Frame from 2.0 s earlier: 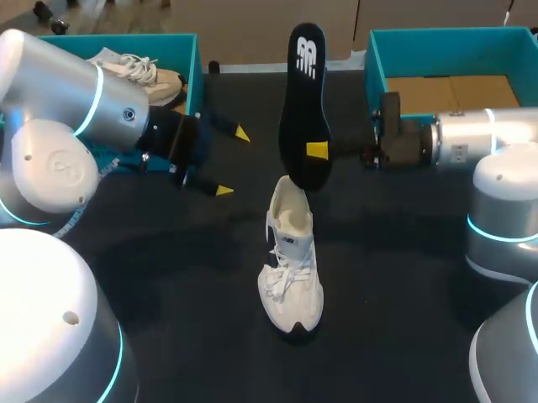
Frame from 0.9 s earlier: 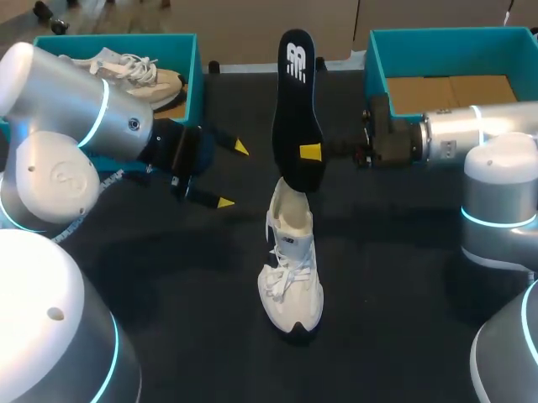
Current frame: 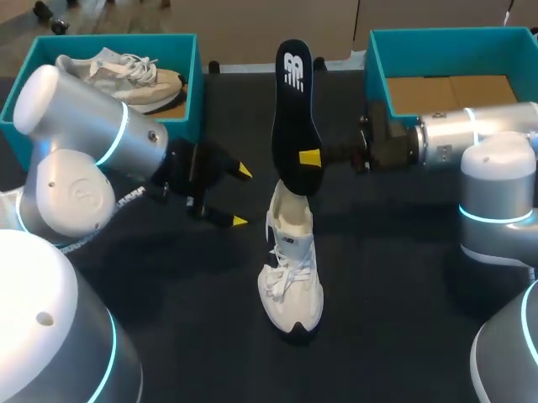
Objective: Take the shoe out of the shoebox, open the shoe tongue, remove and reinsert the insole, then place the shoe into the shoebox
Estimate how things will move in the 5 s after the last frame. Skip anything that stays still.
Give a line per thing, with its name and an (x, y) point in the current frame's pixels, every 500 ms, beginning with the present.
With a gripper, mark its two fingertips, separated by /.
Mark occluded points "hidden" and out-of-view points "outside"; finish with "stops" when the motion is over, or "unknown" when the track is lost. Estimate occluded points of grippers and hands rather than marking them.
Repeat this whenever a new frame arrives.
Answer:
black insole: (297, 122) (292, 122) (289, 127) (288, 130) (282, 142) (283, 151) (284, 161) (285, 171) (287, 179) stops
robot's left gripper: (247, 180)/(243, 221) (256, 180)/(253, 219) (260, 189)/(260, 227) (262, 190)/(263, 229) (258, 187)/(260, 226) stops
robot's right gripper: (300, 158)/(300, 157) (296, 157)/(296, 156) (291, 163)/(291, 162) (290, 165)/(290, 164) (286, 177)/(286, 176) (286, 185)/(286, 184) (287, 194)/(287, 193) (288, 205)/(288, 204) (289, 214)/(289, 213) (290, 215)/(290, 215) (288, 210)/(288, 207)

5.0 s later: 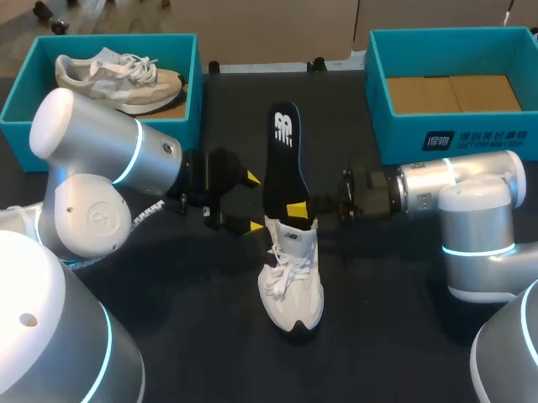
black insole: (287, 179) (287, 179) (287, 179) (291, 185) (290, 195) (290, 197) (290, 202) (290, 208) (289, 215) (289, 218) (290, 224)
robot's right gripper: (288, 210)/(288, 207) (286, 208)/(287, 203) (281, 196)/(282, 190) (286, 194)/(286, 193) (283, 209)/(283, 208) (282, 211)/(282, 208) (282, 199)/(282, 195) (282, 203)/(282, 202) (281, 219)/(281, 219) (282, 210)/(283, 208) (287, 211)/(287, 210)

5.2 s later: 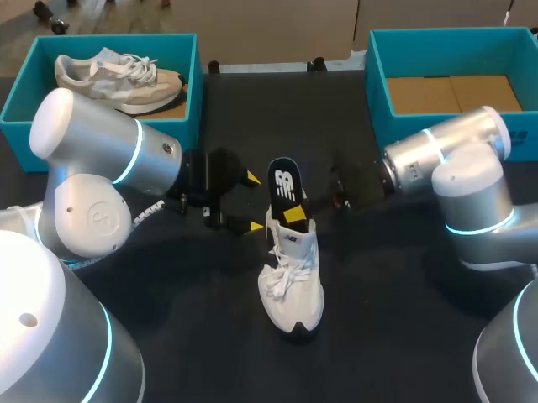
black insole: (290, 228) (289, 228) (290, 227) (290, 230) (291, 236) (291, 241) (291, 245) (290, 250) (291, 244) stops
robot's right gripper: (286, 218)/(286, 217) (284, 218)/(284, 217) (286, 207)/(287, 205) (287, 209)/(287, 209) (286, 222)/(286, 221) (285, 206)/(286, 202) (287, 209)/(287, 209) (286, 220)/(286, 220) (286, 207)/(288, 204) (287, 199)/(288, 198) (289, 200)/(291, 200)

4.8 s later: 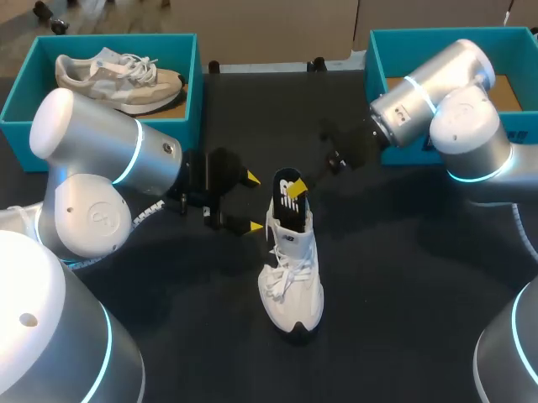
black insole: (291, 239) (291, 240) (291, 243) (291, 242) (290, 247) (290, 251) stops
robot's right gripper: (289, 196)/(289, 196) (285, 207)/(287, 205) (285, 218)/(287, 216) (286, 217)/(286, 217) (283, 225)/(283, 225) (275, 229)/(279, 228) (278, 215)/(283, 213) (284, 214)/(285, 214) (278, 213)/(283, 210) (272, 195)/(277, 192) (270, 176)/(276, 171)

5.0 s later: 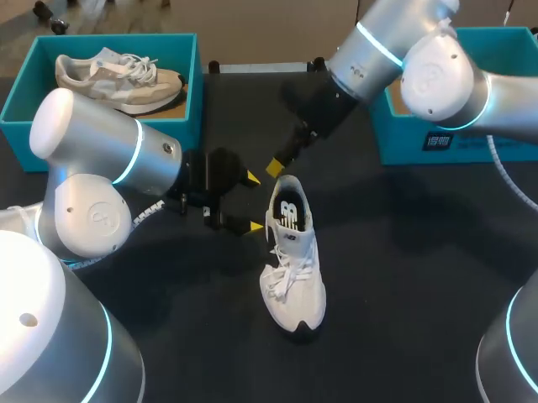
robot's left gripper: (256, 187)/(259, 226) (256, 187)/(259, 226) (256, 187)/(259, 226) (251, 182)/(251, 221) (222, 171)/(221, 211) (192, 145)/(192, 186) (172, 130)/(174, 169) stops
robot's right gripper: (270, 176)/(276, 171) (294, 166)/(296, 165) (296, 160)/(296, 160) (309, 163)/(309, 163) (314, 170)/(314, 170) (313, 169)/(313, 169) (305, 181)/(305, 181) (290, 198)/(290, 198) (289, 215)/(289, 215) (292, 229)/(292, 229) (292, 211)/(292, 211)

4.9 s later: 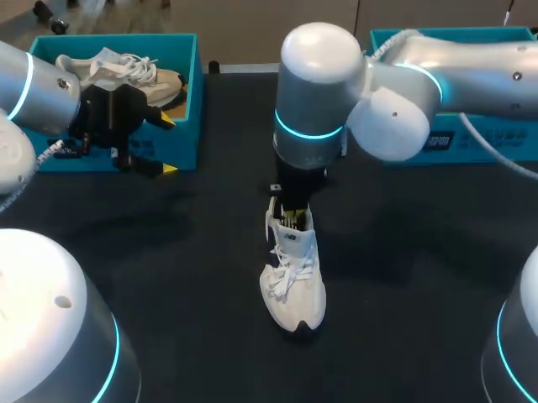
robot's right gripper: (292, 216)/(292, 216) (291, 217)/(291, 217) (290, 202)/(290, 202) (283, 216)/(283, 216) (291, 220)/(291, 220) (291, 227)/(291, 227) (295, 221)/(295, 221) (285, 231)/(301, 229) (272, 234)/(316, 229) (273, 238)/(319, 232) (273, 242)/(321, 237)

